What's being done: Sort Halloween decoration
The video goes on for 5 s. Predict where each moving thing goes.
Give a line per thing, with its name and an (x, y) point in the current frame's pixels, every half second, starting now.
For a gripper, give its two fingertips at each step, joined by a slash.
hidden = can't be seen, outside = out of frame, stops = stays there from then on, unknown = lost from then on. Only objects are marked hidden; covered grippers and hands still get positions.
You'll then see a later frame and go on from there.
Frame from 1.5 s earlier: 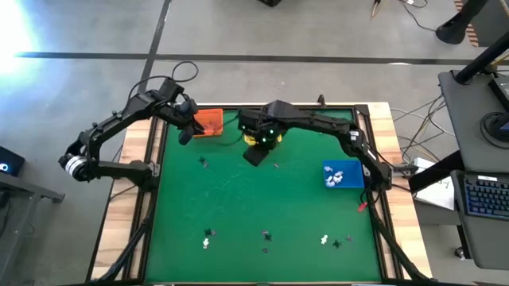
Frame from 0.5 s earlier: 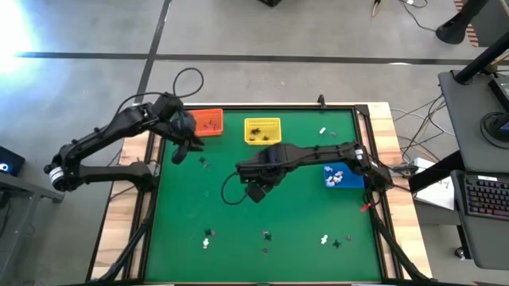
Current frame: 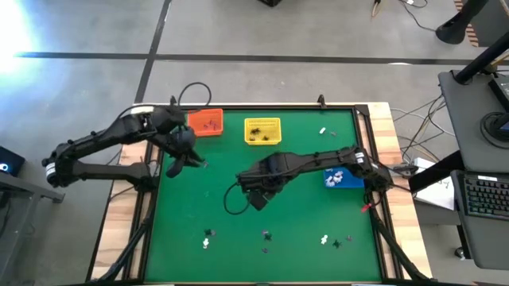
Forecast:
robot's left gripper: (200, 162)/(199, 166) (196, 162)/(195, 167) (194, 162)/(193, 167) (192, 163)/(191, 168) stops
robot's right gripper: (271, 191)/(274, 188) (277, 212)/(285, 210) (305, 232)/(314, 234) (315, 237)/(324, 240) (321, 237)/(329, 240) (323, 238)/(331, 241) (324, 240)/(330, 242) (325, 241)/(331, 243) (327, 242)/(329, 242) (329, 242)/(330, 242) (330, 239)/(332, 239)

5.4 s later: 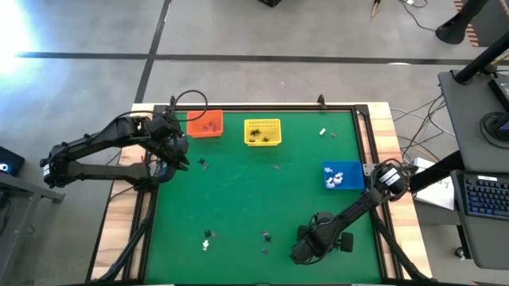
robot's right gripper: (329, 241)/(329, 241) (329, 241)/(329, 241) (326, 242)/(328, 243) (321, 246)/(326, 247) (325, 245)/(327, 245) (325, 242)/(325, 242) (331, 225)/(331, 225) (333, 196)/(333, 196) (322, 210)/(325, 210) (325, 210)/(328, 206) (323, 219)/(326, 215)

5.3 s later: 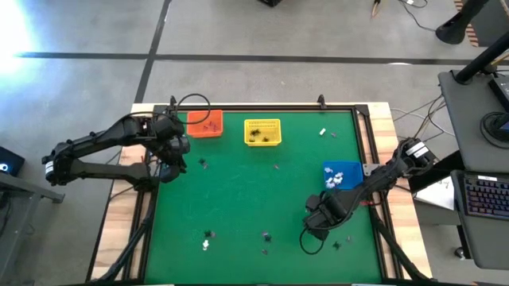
white ghost decoration: hidden hidden hidden (308, 208) (311, 200) (317, 191) hidden hidden hidden hidden hidden
robot's left gripper: (186, 168)/(186, 172) (187, 168)/(187, 172) (187, 168)/(187, 172) (187, 168)/(188, 172) (187, 168)/(188, 172) (189, 167)/(189, 171) (191, 166)/(192, 170) (195, 166)/(195, 169) (190, 167)/(191, 171) (187, 168)/(189, 173) (184, 181)/(186, 186)
robot's right gripper: (324, 219)/(327, 214) (322, 221)/(325, 216) (322, 219)/(324, 215) (323, 218)/(323, 218) (320, 218)/(320, 218) (332, 195)/(333, 195) (344, 174)/(345, 174) (345, 169)/(346, 169) (336, 171)/(341, 169) (335, 169)/(341, 168) (330, 169)/(336, 168)

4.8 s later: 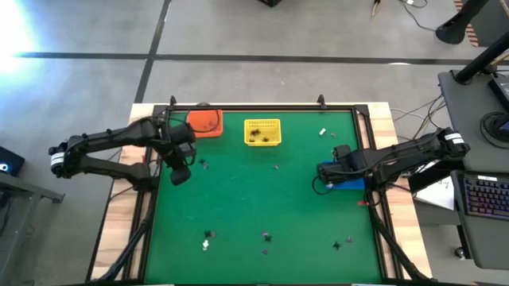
robot's left gripper: (186, 172)/(187, 177) (187, 194)/(188, 199) (196, 195)/(197, 201) (203, 203)/(204, 209) (212, 226)/(214, 232) (214, 233)/(216, 239) (214, 234)/(216, 239) (214, 235)/(215, 238) (216, 237)/(216, 237) (216, 236)/(216, 236) (218, 232)/(218, 232)
robot's right gripper: (333, 169)/(339, 169) (324, 164)/(330, 163) (318, 155)/(325, 155) (320, 155)/(327, 154) (331, 154)/(338, 152) stops

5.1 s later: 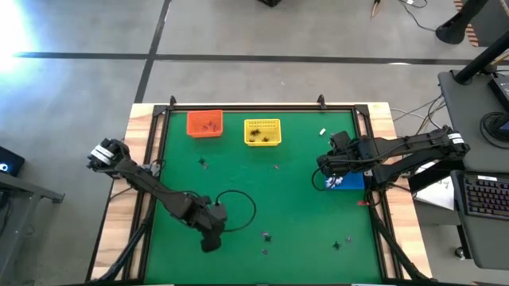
robot's left gripper: (216, 229)/(216, 229) (215, 208)/(215, 208) (218, 172)/(218, 172) (206, 134)/(206, 134) (202, 124)/(202, 124) (204, 128)/(204, 128) (206, 123)/(207, 126) (210, 120)/(211, 123) (206, 116)/(207, 120) stops
robot's right gripper: (332, 152)/(338, 149) (330, 153)/(336, 149) (330, 153)/(336, 149) (330, 153)/(336, 149) (323, 153)/(329, 150) (321, 153)/(328, 151) (321, 152)/(328, 151) (327, 141)/(333, 142) (325, 129)/(332, 130) (317, 125)/(323, 126) (319, 125)/(326, 126)

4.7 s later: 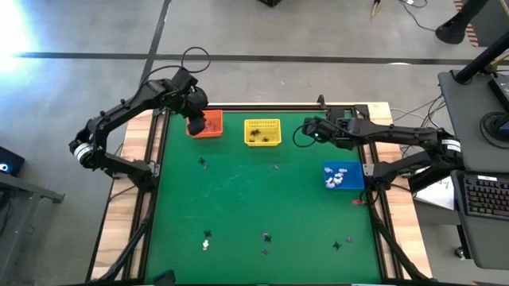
robot's left gripper: (205, 116)/(206, 120) (204, 118)/(205, 122) (203, 118)/(205, 122) (203, 118)/(205, 122) (203, 119)/(204, 123) (203, 119)/(204, 123) (202, 120)/(204, 124) (200, 123)/(201, 127) stops
robot's right gripper: (317, 124)/(324, 125) (319, 125)/(325, 127) (319, 128)/(325, 129) (321, 131)/(327, 132) (323, 131)/(324, 131) (313, 130)/(313, 130) (312, 148)/(312, 148) (326, 173)/(326, 173) (338, 179)/(339, 178) (337, 184)/(342, 182) (325, 196)/(330, 194)

